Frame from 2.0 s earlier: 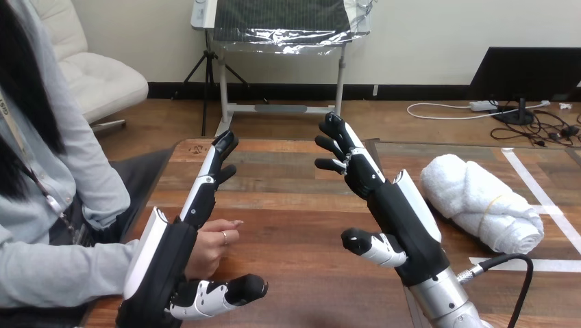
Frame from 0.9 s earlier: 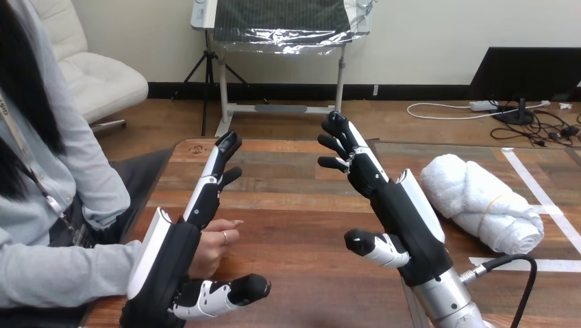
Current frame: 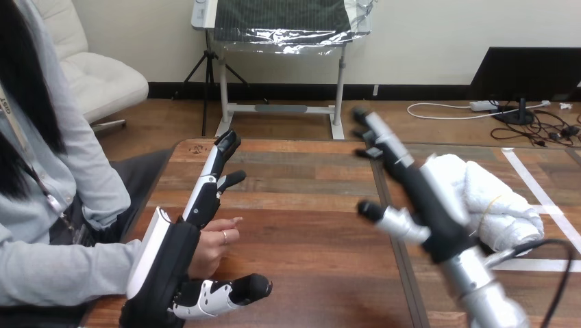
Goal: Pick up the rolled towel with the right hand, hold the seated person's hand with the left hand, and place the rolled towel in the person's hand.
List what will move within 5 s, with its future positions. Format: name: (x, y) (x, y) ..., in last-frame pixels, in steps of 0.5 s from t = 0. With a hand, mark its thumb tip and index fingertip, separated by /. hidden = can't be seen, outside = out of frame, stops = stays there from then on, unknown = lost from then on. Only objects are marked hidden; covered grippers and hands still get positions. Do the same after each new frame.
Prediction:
left robot hand: (268, 285)/(233, 133) (268, 285)/(232, 133) (269, 285)/(233, 133) (270, 285)/(234, 133) (271, 285)/(234, 132) (270, 287)/(235, 133) (269, 294)/(233, 136) (269, 301)/(229, 139) (268, 308)/(227, 140) (267, 316)/(225, 142) (262, 324)/(220, 147)
right robot hand: (360, 207)/(356, 111) (380, 161)/(399, 76) (393, 123)/(430, 48) (404, 97)/(452, 31) (413, 90)/(467, 30) (415, 98)/(473, 42) (418, 111)/(478, 63) (426, 131)/(487, 88) (433, 152)/(495, 111) (434, 167)/(496, 128) (430, 187)/(488, 147)

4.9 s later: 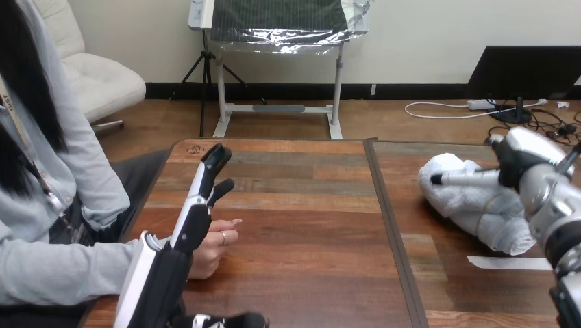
rolled white towel: (480, 203) (478, 206) (473, 214) (468, 219) (463, 220) (459, 222) (455, 222) (449, 219) (436, 211) (415, 203) (394, 196)
left robot hand: (264, 323)/(221, 145) (257, 327)/(219, 151) (252, 327)/(216, 151) (247, 327)/(213, 150) (243, 327)/(208, 150) (239, 327)/(204, 150) (240, 327)/(205, 150) (245, 327)/(212, 152) (254, 327)/(222, 156) (268, 327)/(235, 168) (283, 327)/(250, 185)
right robot hand: (431, 179)/(490, 140) (428, 207)/(483, 169) (430, 209)/(484, 179) (432, 216)/(483, 186) (435, 230)/(479, 190) (438, 244)/(475, 194) (439, 246)/(472, 195) (431, 240)/(466, 191) (414, 231)/(449, 184) (389, 221)/(427, 179) (368, 214)/(406, 172)

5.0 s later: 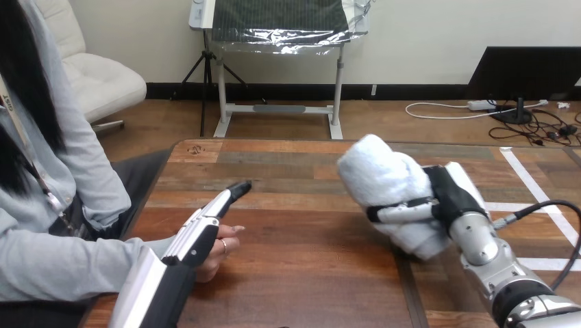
rolled white towel: (394, 196) (380, 187) (373, 181) (367, 175) (362, 168) (361, 161) (360, 148) (361, 133) (363, 118) (366, 107) (374, 112)
left robot hand: (283, 327)/(250, 185) (286, 327)/(249, 188) (258, 321)/(230, 180) (228, 303)/(212, 165) (204, 275)/(198, 146) (185, 257)/(190, 141) (173, 262)/(182, 160) (168, 276)/(177, 185) (164, 290)/(173, 207) (160, 302)/(170, 226) (158, 304)/(167, 228)
right robot hand: (368, 214)/(406, 172) (355, 205)/(394, 165) (348, 199)/(388, 160) (342, 193)/(382, 154) (338, 187)/(379, 150) (337, 180)/(379, 144) (336, 169)/(378, 133) (336, 156)/(379, 118) (337, 144)/(382, 104) (340, 135)/(387, 94) (346, 142)/(395, 100)
human hand: (243, 227)/(237, 244) (244, 229)/(238, 245) (244, 229)/(238, 245) (246, 229)/(239, 245) (247, 229)/(240, 245) (247, 230)/(240, 245) (248, 231)/(241, 245) (249, 232)/(242, 246) (250, 234)/(242, 247) (251, 236)/(243, 249) (248, 240)/(242, 252)

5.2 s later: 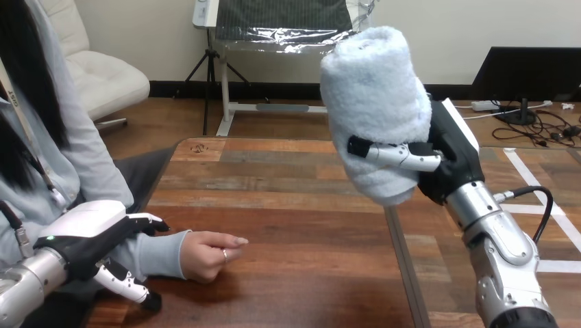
rolled white towel: (376, 114) (375, 119) (371, 129) (366, 141) (358, 147) (351, 163) (343, 182) (336, 198) (329, 211) (323, 222) (317, 224)
left robot hand: (159, 304)/(167, 228) (161, 301)/(165, 233) (162, 296)/(171, 232) (164, 294)/(171, 232) (166, 293)/(170, 235) (167, 292)/(171, 237) (169, 291)/(172, 239) (174, 288)/(176, 234) (182, 278)/(184, 219) (194, 260)/(194, 200) (203, 248)/(202, 187)
right robot hand: (349, 145)/(398, 103) (349, 150)/(398, 108) (345, 163)/(393, 118) (342, 173)/(389, 127) (335, 179)/(380, 134) (328, 193)/(372, 147) (322, 209)/(364, 162) (316, 223)/(355, 175) (308, 236)/(345, 186) (299, 248)/(336, 194) (292, 249)/(329, 195)
human hand: (247, 241)/(241, 253) (241, 248)/(233, 259) (245, 251)/(237, 261) (252, 253)/(244, 262) (259, 251)/(249, 263) (260, 245)/(258, 267) (259, 238)/(268, 272) (257, 224)/(280, 265) (259, 200)/(290, 236) (267, 180)/(307, 205) (271, 172)/(320, 185)

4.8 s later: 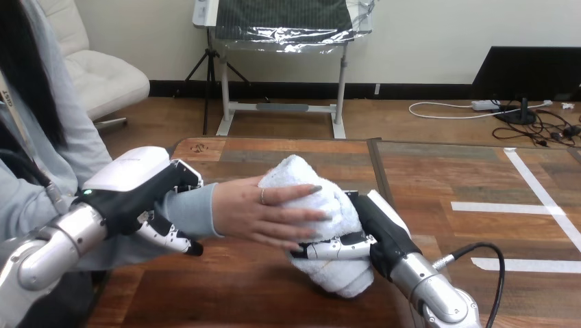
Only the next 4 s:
rolled white towel: (318, 226) (316, 220) (313, 215) (311, 210) (309, 203) (306, 199) (300, 196) (294, 198) (295, 198)
left robot hand: (201, 250)/(200, 189) (207, 246)/(205, 184) (213, 241)/(211, 179) (220, 236)/(216, 174) (222, 233)/(218, 169) (225, 230)/(222, 164) (229, 227)/(227, 157) (237, 218)/(245, 141) (245, 211)/(250, 120)
right robot hand: (293, 251)/(330, 197) (289, 246)/(327, 192) (285, 240)/(325, 188) (281, 235)/(323, 184) (278, 229)/(321, 178) (276, 227)/(318, 174) (271, 227)/(313, 173) (267, 230)/(307, 179) (272, 218)/(309, 179)
human hand: (271, 175)/(320, 188) (272, 168)/(319, 179) (274, 160)/(317, 169) (276, 153)/(316, 159) (276, 145)/(315, 150) (275, 139)/(314, 146) (275, 134)/(313, 144) (276, 134)/(312, 143) (272, 132)/(310, 134)

